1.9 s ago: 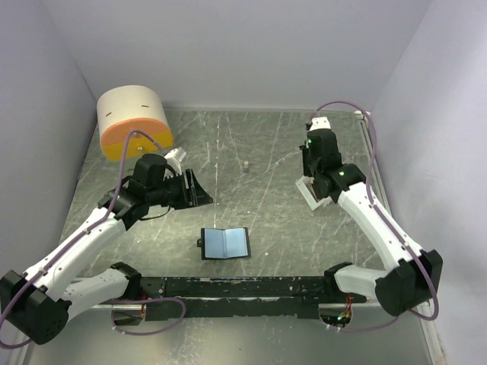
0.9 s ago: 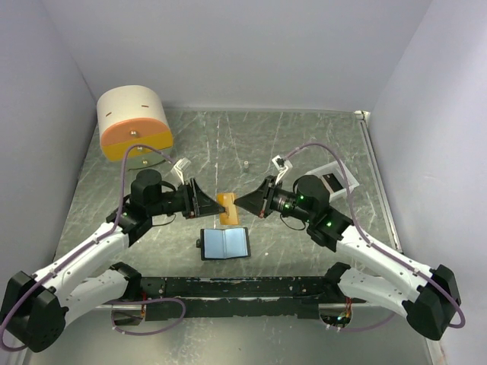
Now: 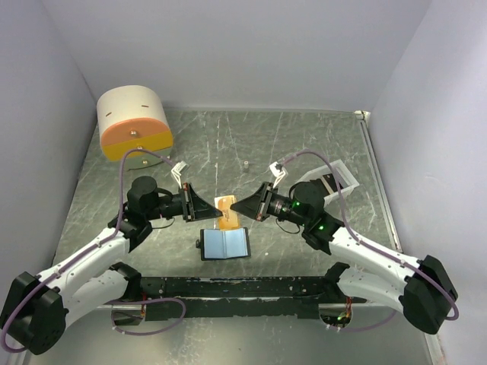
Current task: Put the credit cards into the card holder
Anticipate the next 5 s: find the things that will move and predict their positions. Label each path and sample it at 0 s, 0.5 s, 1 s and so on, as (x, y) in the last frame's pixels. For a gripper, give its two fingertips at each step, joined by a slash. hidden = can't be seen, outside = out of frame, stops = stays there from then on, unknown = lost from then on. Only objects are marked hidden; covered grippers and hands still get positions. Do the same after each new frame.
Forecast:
orange credit card: (226, 213) (225, 216) (225, 219) (224, 221) (218, 223) (215, 234) (216, 242) (218, 245) stops
orange credit card: (228, 212) (228, 216) (229, 220) (230, 224) (237, 223) (241, 230) (243, 236) (243, 240) stops
robot's left gripper: (221, 213)/(221, 213) (220, 216)/(220, 216) (219, 217)/(219, 217) (217, 220)/(217, 220) (212, 223)/(212, 223) (210, 230)/(210, 230) (212, 240)/(212, 240) (213, 244)/(213, 244) stops
robot's right gripper: (231, 207)/(231, 207) (229, 212)/(229, 212) (230, 216)/(231, 216) (232, 219)/(232, 219) (239, 216)/(240, 216) (242, 224)/(242, 224) (244, 236)/(245, 236) stops

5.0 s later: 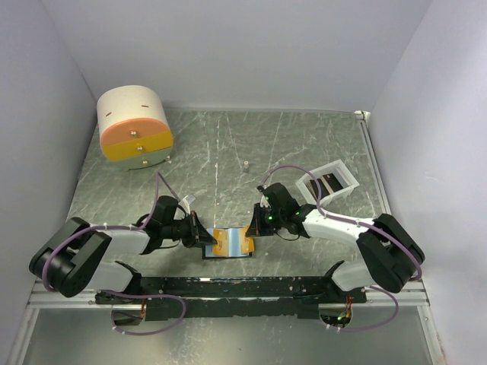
orange credit card: (220, 243) (219, 246) (220, 245) (223, 242) (225, 241) (226, 242) (229, 241) (232, 241) (235, 242) (232, 241) (229, 241)
orange credit card: (247, 240) (247, 240) (247, 240) (248, 240) (249, 239) (252, 238) (254, 242) (254, 244) (255, 244) (260, 238) (254, 233)
robot's left gripper: (216, 242)/(216, 242) (215, 245)/(215, 245) (216, 244)/(216, 244) (219, 241)/(219, 241) (220, 241)/(220, 241) (222, 242)/(222, 242) (224, 240)/(224, 240) (228, 241)/(228, 241) (232, 241)/(232, 241) (224, 237)/(228, 235) (221, 231)/(226, 229)
robot's right gripper: (247, 234)/(248, 234) (247, 234)/(248, 234) (248, 234)/(249, 234) (248, 234)/(249, 234) (249, 234)/(250, 234) (253, 230)/(254, 230) (256, 238)/(257, 238) (254, 239)/(255, 239) (255, 239)/(255, 239) (260, 232)/(261, 232) (255, 225)/(256, 225)

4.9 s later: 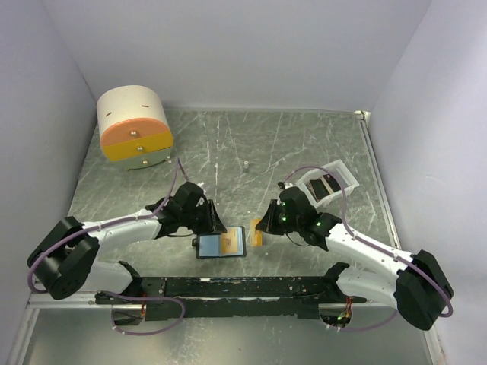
black card holder with blue sleeves: (221, 242) (221, 242) (221, 242) (223, 241) (226, 240) (229, 240) stops
orange credit card: (229, 241) (229, 241) (229, 241) (232, 240) (235, 239) (237, 239) stops
orange credit card: (256, 233) (237, 233) (219, 239) (225, 238) (229, 237) (231, 234) (231, 234) (234, 231) (234, 233) stops
robot's left gripper: (221, 233)/(226, 231) (200, 228)/(209, 226) (189, 243)/(197, 241) (194, 242)/(194, 242) (197, 243)/(197, 243) (198, 243)/(198, 243) stops
robot's right gripper: (257, 227)/(258, 227) (237, 228)/(238, 228) (218, 232)/(219, 233) (229, 234)/(230, 234) (230, 233)/(231, 233) (233, 225)/(234, 225) (231, 228)/(232, 229) (235, 224)/(236, 224) (236, 228)/(236, 228) stops

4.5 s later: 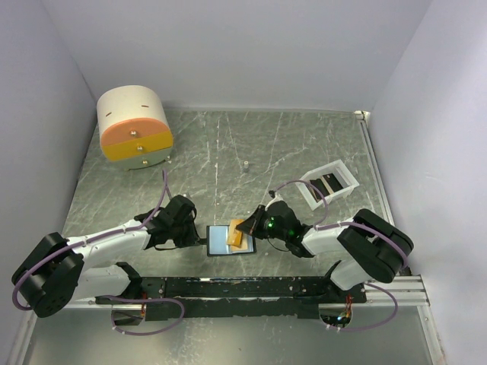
orange credit card: (235, 233) (234, 235) (234, 237) (233, 239) (231, 239) (229, 240) (230, 240) (230, 240) (228, 240) stops
robot's right gripper: (237, 226)/(238, 227) (236, 228)/(236, 228) (237, 231)/(237, 232) (235, 233)/(236, 234) (232, 234)/(232, 234) (232, 234)/(233, 234) (228, 233)/(231, 234) (230, 231)/(239, 232) (228, 235)/(236, 236) (223, 235)/(231, 236) (223, 235)/(231, 236)

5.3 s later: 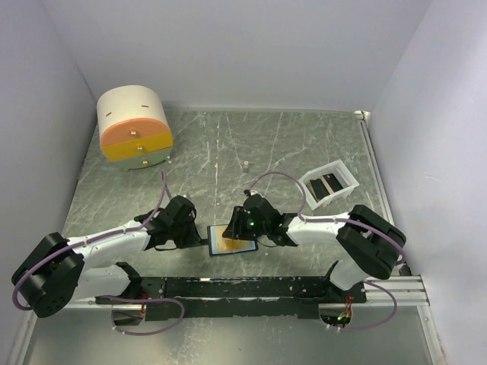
orange credit card: (241, 237) (241, 237) (241, 237) (240, 237) (240, 237) (235, 236) (225, 238) (216, 239) stops
robot's left gripper: (202, 243)/(202, 243) (202, 243)/(202, 243) (202, 243)/(202, 243) (201, 244)/(201, 244) (201, 244)/(201, 244) (201, 244)/(201, 244) (201, 244)/(201, 244) (197, 244)/(198, 244) (194, 240)/(198, 239) (192, 223)/(213, 221) (186, 209)/(208, 211)
robot's right gripper: (223, 235)/(231, 236) (219, 236)/(227, 237) (222, 230)/(233, 230) (234, 230)/(248, 231) (235, 231)/(249, 232) (231, 232)/(243, 233) (224, 230)/(235, 231) (233, 231)/(244, 232) (234, 226)/(246, 226) (270, 176)/(284, 176) (308, 182)/(315, 181)

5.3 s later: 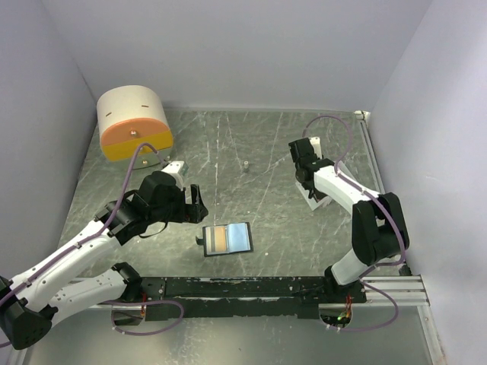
robot's left gripper: (184, 209)/(207, 211) (184, 209)/(206, 211) (183, 209)/(206, 211) (183, 208)/(205, 210) (182, 208)/(205, 210) (182, 208)/(204, 209) (182, 207)/(204, 209) (182, 207)/(204, 209) (182, 207)/(204, 209) (180, 207)/(202, 208) (186, 228)/(204, 226)
robot's right gripper: (314, 182)/(321, 182) (309, 183)/(316, 183) (310, 185)/(316, 184) (316, 187)/(317, 187) (315, 183)/(318, 183) (315, 186)/(320, 185) (315, 187)/(321, 185) (317, 187)/(321, 186) (317, 185)/(318, 185) (312, 177)/(313, 176) (296, 171)/(297, 171)

